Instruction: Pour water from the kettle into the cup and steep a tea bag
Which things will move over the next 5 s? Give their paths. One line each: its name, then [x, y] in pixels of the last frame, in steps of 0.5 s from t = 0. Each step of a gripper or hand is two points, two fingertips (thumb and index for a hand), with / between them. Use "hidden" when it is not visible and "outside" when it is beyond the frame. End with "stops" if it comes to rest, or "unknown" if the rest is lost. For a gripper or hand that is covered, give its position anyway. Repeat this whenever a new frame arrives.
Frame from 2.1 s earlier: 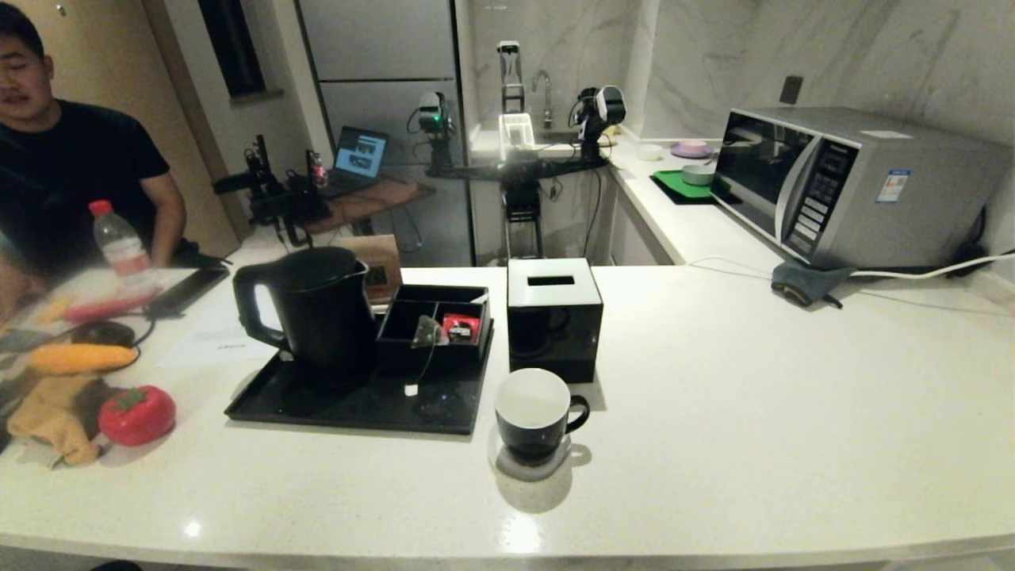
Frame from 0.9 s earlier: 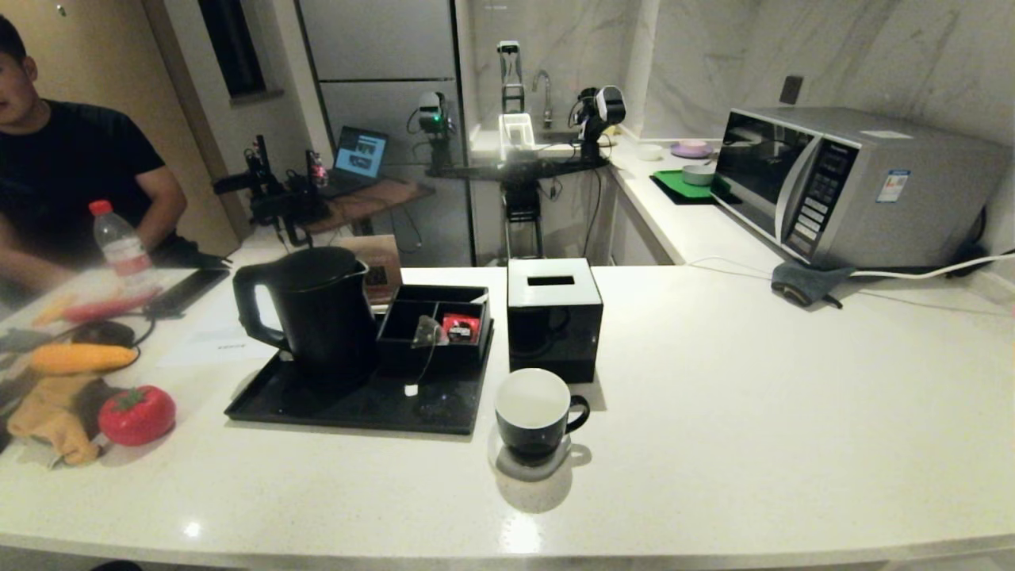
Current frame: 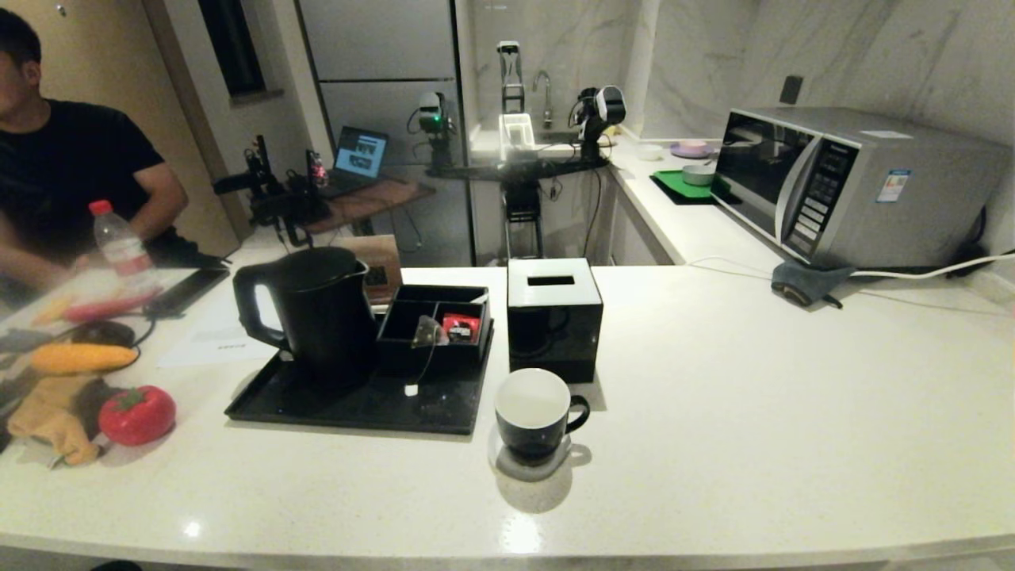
robot's left gripper: outside outside outside [43, 336]/[47, 335] [150, 326]/[153, 326] [193, 348]/[201, 347] [196, 340]/[242, 337] [203, 327]/[260, 324] [204, 309]/[264, 306] [222, 306]/[282, 305] [229, 304]/[289, 304]

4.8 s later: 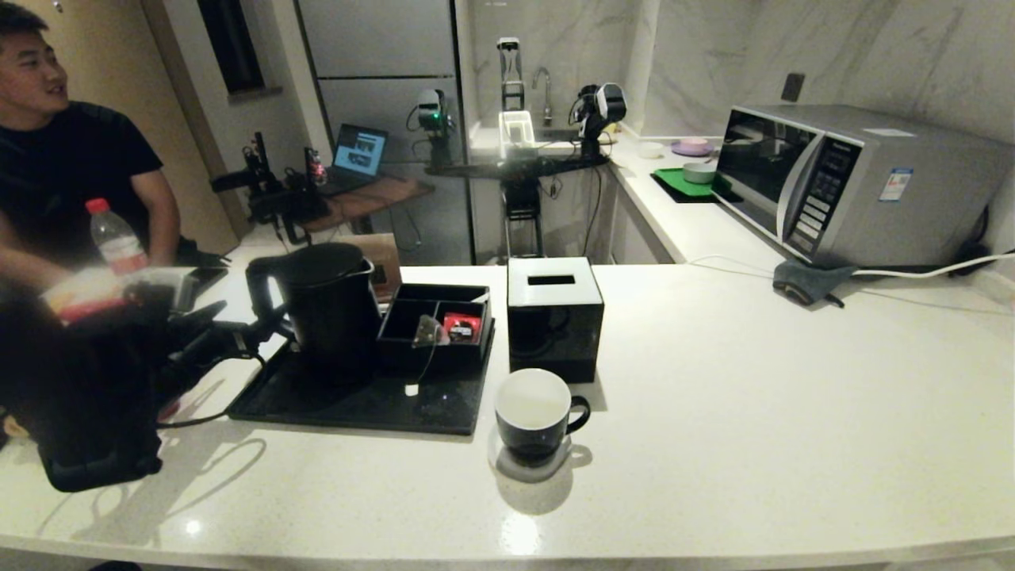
human hand on the left: [81, 274]/[94, 287] [81, 274]/[94, 287] [81, 274]/[94, 287] [81, 274]/[94, 287] [81, 274]/[94, 287] [81, 274]/[94, 287] [81, 274]/[94, 287] [81, 274]/[94, 287] [81, 274]/[94, 287] [84, 276]/[95, 289] [111, 260]/[109, 276]
robot's left gripper: [229, 305]/[288, 304] [228, 301]/[287, 300] [223, 300]/[282, 299] [222, 301]/[282, 299] [226, 298]/[285, 297] [234, 293]/[291, 293] [240, 290]/[296, 290] [239, 283]/[295, 284] [238, 276]/[294, 277] [237, 272]/[294, 273] [239, 264]/[295, 266]

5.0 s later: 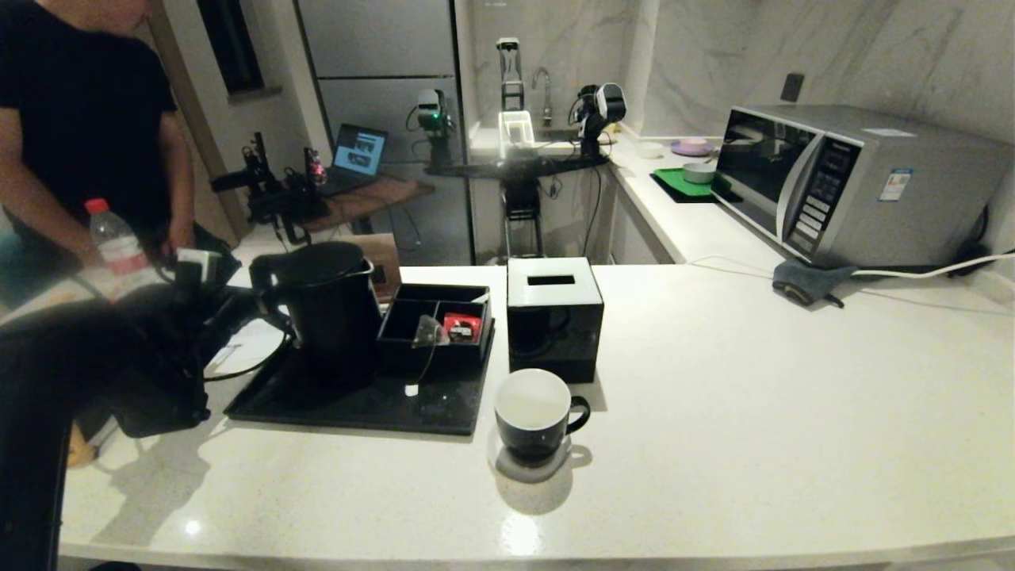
black electric kettle: [323, 308] [323, 308] [323, 306] [323, 306] [317, 303] [316, 301] [316, 300] [314, 300] [304, 293] [298, 288] [297, 284]
human hand on the left: [111, 260]/[109, 276] [205, 221]/[200, 236] [236, 238]/[232, 251] [238, 250]/[235, 263] [262, 246]/[255, 260] [265, 235]/[259, 251] [289, 193]/[287, 208] [321, 158]/[324, 167] stops
human hand on the right: [167, 249]/[176, 262] [217, 67]/[218, 53] outside outside outside outside outside outside outside outside outside
robot's left gripper: [239, 264]/[295, 266] [239, 253]/[295, 255] [236, 246]/[293, 248] [236, 247]/[292, 248] [251, 248]/[278, 248] [258, 248]/[276, 249] [257, 248]/[275, 249] [251, 246]/[270, 246] [236, 239]/[255, 239] [230, 231]/[248, 230] [234, 219]/[252, 219]

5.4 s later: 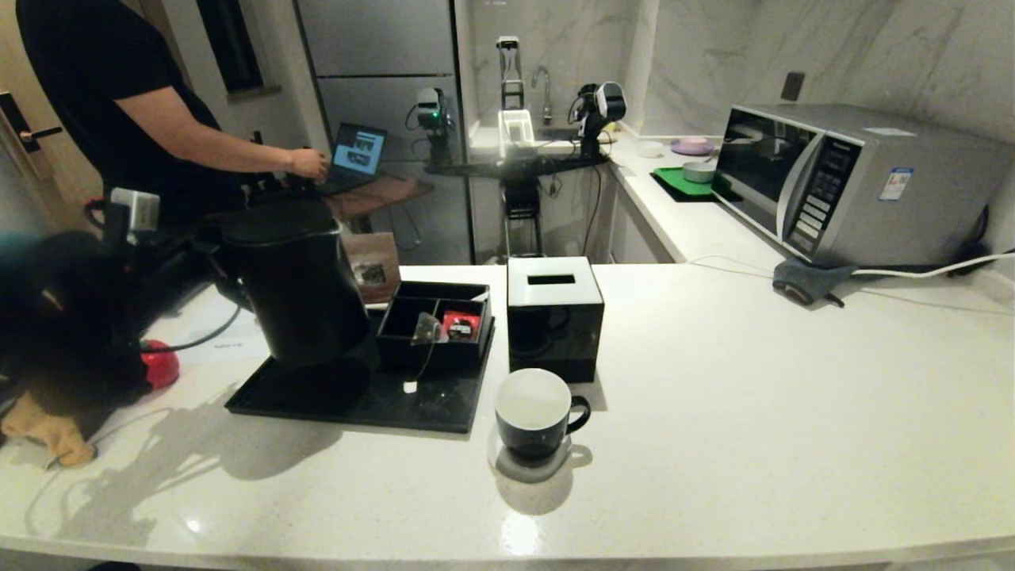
black electric kettle: [297, 281] [308, 278] [324, 280] [341, 287] [362, 293] [371, 305] [381, 314] [392, 320] [400, 319] stops
human hand on the left: [323, 159]/[328, 168] [323, 159]/[328, 168] [324, 160]/[329, 170] [326, 163]/[331, 174] [323, 152]/[326, 164] [334, 118]/[341, 128] [343, 100]/[352, 109] [351, 90]/[362, 99] [362, 94]/[372, 103] [369, 98]/[379, 106] [370, 98]/[385, 109]
robot's left gripper: [235, 211]/[252, 212] [250, 199]/[267, 201] [269, 187]/[286, 190] [291, 192]/[309, 198] [316, 196]/[334, 203] [326, 210]/[344, 217] [337, 214]/[355, 222] [352, 219]/[370, 228] [358, 220]/[376, 229] [361, 223]/[379, 233] [366, 223]/[383, 233]

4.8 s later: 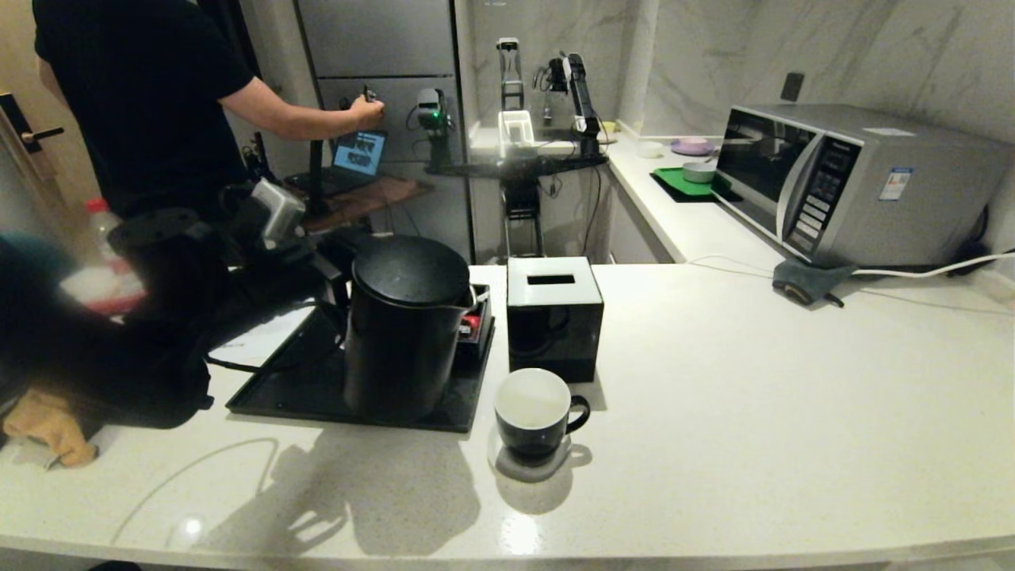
black electric kettle: [401, 325] [405, 328] [408, 332] [412, 334] [415, 337] [417, 340] [422, 341] [430, 339] [436, 333] stops
robot's left gripper: [363, 223]/[381, 233] [368, 224]/[385, 235] [374, 228]/[391, 240] [384, 231]/[401, 245] [386, 236]/[403, 251] [389, 239]/[406, 254] [400, 237]/[416, 253] [409, 232]/[425, 249] [418, 227]/[433, 243] stops

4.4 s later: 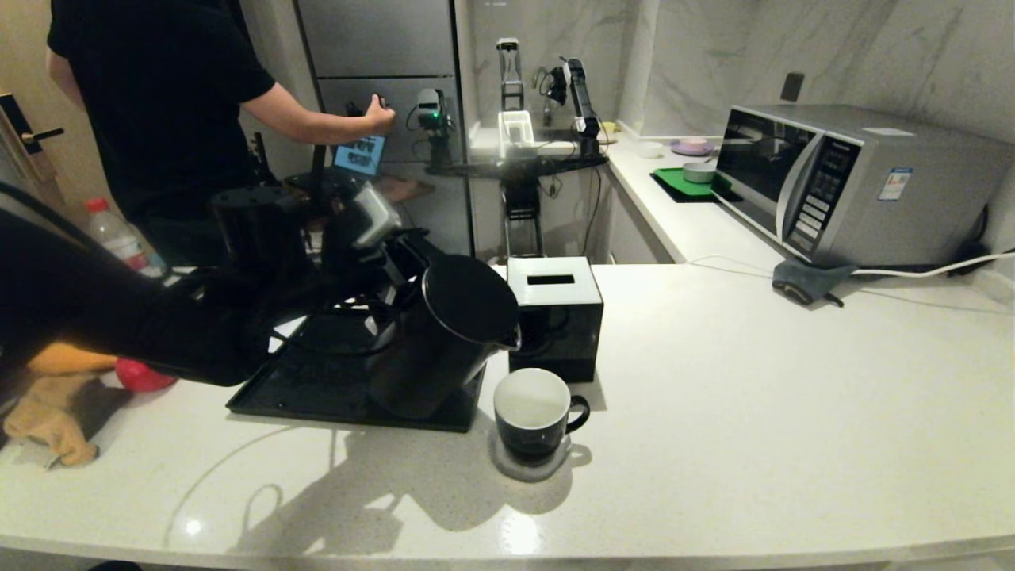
human hand on the left: [376, 97]/[395, 111] [372, 93]/[392, 108] [369, 89]/[388, 104] [359, 85]/[379, 101] [329, 86]/[347, 102] [319, 112]/[332, 130] [325, 132]/[338, 138] [333, 133]/[344, 139] [340, 134]/[351, 141] [347, 134]/[358, 142] [352, 135]/[363, 143]
human hand on the right: outside outside outside outside [261, 99]/[271, 110] [259, 119]/[268, 129] [259, 125]/[268, 135] [266, 128]/[275, 138] outside outside outside

